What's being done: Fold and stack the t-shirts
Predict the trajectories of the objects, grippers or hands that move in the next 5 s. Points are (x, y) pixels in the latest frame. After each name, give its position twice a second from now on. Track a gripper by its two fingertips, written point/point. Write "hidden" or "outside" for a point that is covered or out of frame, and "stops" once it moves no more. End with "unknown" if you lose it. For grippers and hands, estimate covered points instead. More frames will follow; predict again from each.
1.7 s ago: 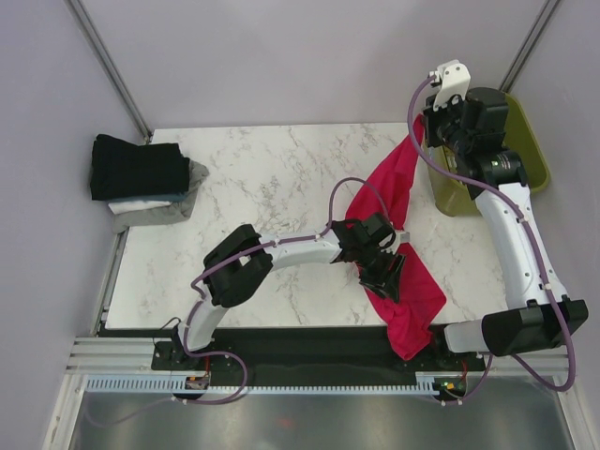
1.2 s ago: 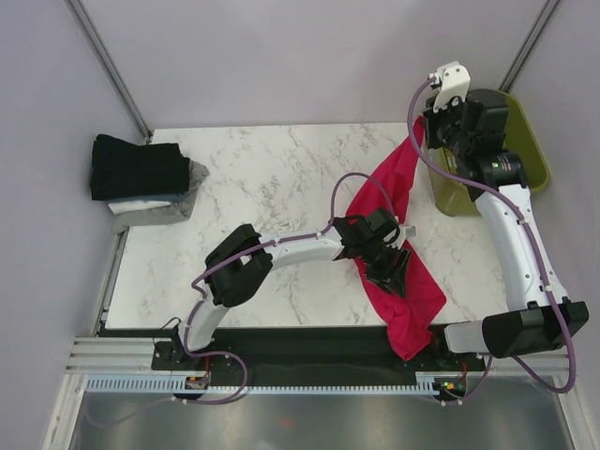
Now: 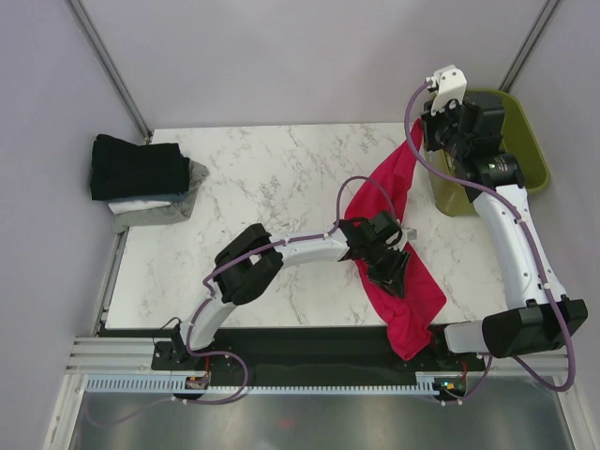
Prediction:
red t-shirt: (397, 246) (394, 245) (391, 244) (374, 233) (351, 182) (347, 187) (363, 237) (342, 255) (335, 230) (331, 198) (336, 165)
robot's left gripper: (395, 295)/(403, 298) (392, 297)/(397, 300) (389, 293)/(390, 293) (326, 175)/(326, 175) (225, 125)/(225, 125) (162, 136)/(162, 136) (179, 116)/(179, 116) (233, 166)/(233, 166) (246, 143)/(246, 143) (237, 118)/(237, 118) (244, 129)/(244, 129)
robot's right gripper: (422, 123)/(422, 123) (421, 126)/(421, 126) (423, 125)/(423, 125) (436, 118)/(436, 118) (469, 80)/(469, 80) (543, 109)/(543, 109) (552, 85)/(552, 85) (403, 129)/(403, 129) (381, 117)/(381, 117) (390, 98)/(390, 98) (446, 83)/(446, 83)

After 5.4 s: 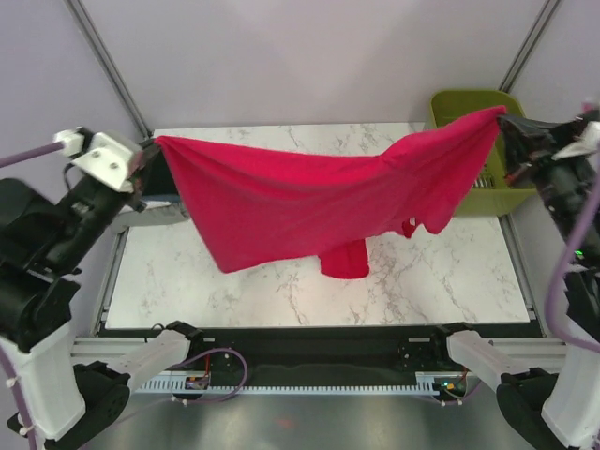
red t-shirt: (324, 195) (361, 229) (310, 231) (311, 222) (314, 213) (313, 205) (313, 206) (313, 217) stops
robot's left gripper: (161, 137)/(161, 137) (184, 111)/(184, 111) (217, 157)/(217, 157) (235, 146)/(235, 146) (228, 138)/(228, 138) (222, 140)/(222, 140) (216, 143)/(216, 143) (212, 169)/(212, 169) (211, 176)/(211, 176) (205, 194)/(220, 199) (206, 164)/(221, 168)
robot's right gripper: (504, 111)/(504, 111) (493, 65)/(493, 65) (390, 117)/(390, 117) (378, 120)/(378, 120) (386, 111)/(386, 111) (389, 114)/(389, 114) (385, 118)/(385, 118) (383, 154)/(383, 154) (381, 173)/(381, 173) (373, 192)/(386, 186) (357, 174)/(372, 168)

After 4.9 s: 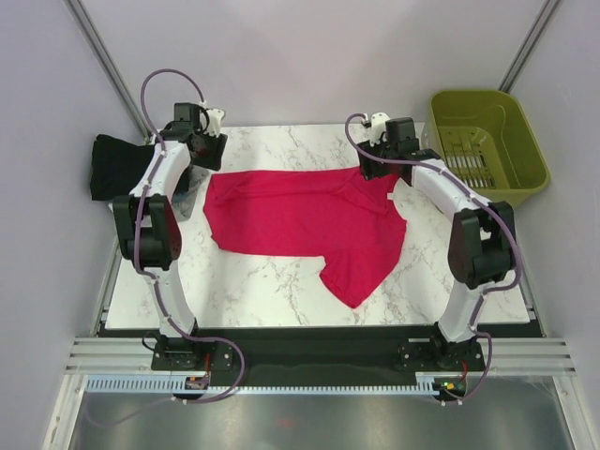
robot's left gripper: (205, 163)/(220, 167) (218, 185)/(231, 187) (220, 187)/(232, 190) (221, 188)/(233, 190) (222, 185)/(234, 188) (215, 187)/(227, 189) (217, 199)/(225, 200) (223, 207)/(224, 207) (217, 193)/(217, 193) (209, 188)/(218, 190) (214, 199)/(221, 199)
robot's right gripper: (360, 172)/(375, 166) (345, 181)/(357, 176) (337, 189)/(347, 185) (336, 193)/(347, 189) (315, 197)/(323, 192) (343, 182)/(353, 177) (349, 183)/(360, 179) (350, 182)/(361, 178) (357, 181)/(368, 177) stops

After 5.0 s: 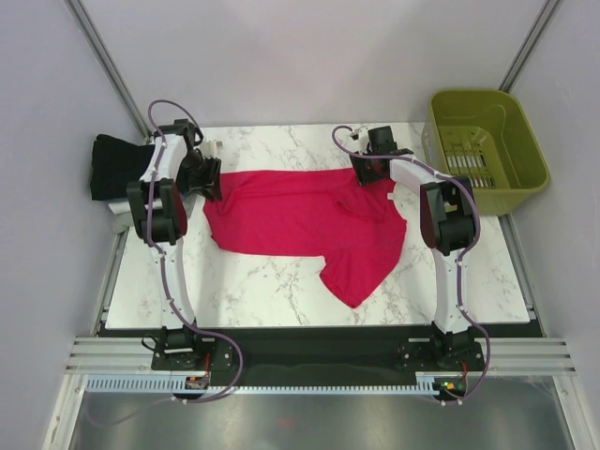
red t-shirt: (313, 221) (313, 221) (313, 221) (313, 221) (313, 220) (313, 220) (314, 221) (317, 216) (323, 201) (325, 194) (325, 194)
robot's left gripper: (215, 200)/(222, 200) (217, 204)/(222, 204) (220, 207)/(221, 207) (215, 197)/(215, 197) (206, 188)/(207, 188) (202, 166)/(215, 167) (221, 172)/(232, 173) (225, 174)/(236, 175) (231, 161)/(244, 162) (214, 140)/(231, 141) (217, 200)/(229, 196)
robot's right gripper: (359, 182)/(370, 177) (359, 183)/(370, 178) (359, 183)/(370, 178) (358, 183)/(370, 178) (358, 183)/(369, 177) (359, 185)/(372, 179) (365, 179)/(378, 174) (375, 178)/(388, 173) (378, 153)/(391, 148) (386, 129)/(404, 123) (379, 147)/(396, 144)

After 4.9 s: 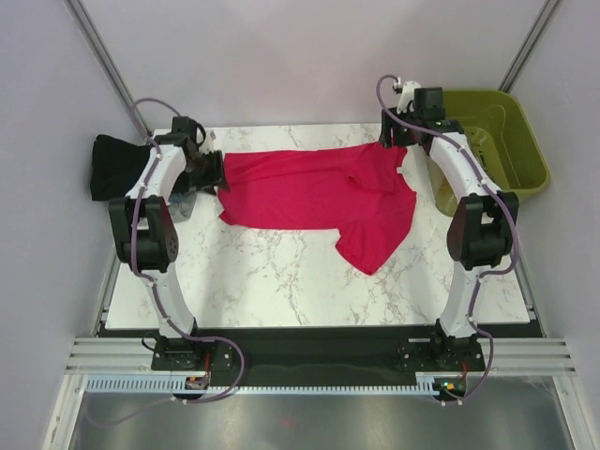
robot's left gripper: (217, 193)/(229, 190) (220, 211)/(233, 207) (223, 214)/(236, 210) (218, 226)/(232, 222) (207, 208)/(224, 205) (214, 216)/(226, 222) (216, 209)/(227, 217) (214, 205)/(225, 213) (213, 203)/(224, 211) (213, 214)/(225, 219) (212, 221)/(221, 225)
robot's right gripper: (380, 141)/(397, 138) (373, 168)/(389, 166) (373, 173)/(390, 170) (374, 170)/(390, 167) (375, 171)/(392, 167) (367, 219)/(376, 205) (373, 255)/(375, 237) (373, 273)/(372, 255) (375, 271)/(374, 265) (374, 266)/(374, 266) (374, 265)/(374, 265)

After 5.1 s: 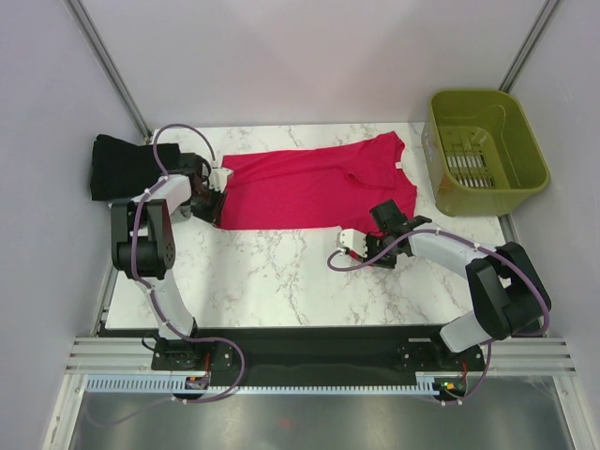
red t-shirt: (325, 192) (325, 191) (323, 178) (321, 171) stops
robot's left gripper: (215, 222)/(219, 224) (219, 220)/(219, 220) (219, 184)/(219, 184) (222, 165)/(222, 165) (217, 162)/(231, 164) (230, 167)/(233, 168) (238, 189)/(240, 190) (242, 186)/(245, 186) (241, 166)/(247, 167) (224, 147)/(234, 149) (236, 145)/(244, 146)
robot's right gripper: (374, 264)/(374, 264) (378, 250)/(378, 250) (381, 167)/(381, 167) (379, 122)/(379, 122) (378, 129)/(390, 119) (365, 134)/(382, 126) (358, 164)/(373, 157) (362, 172)/(378, 166) stops

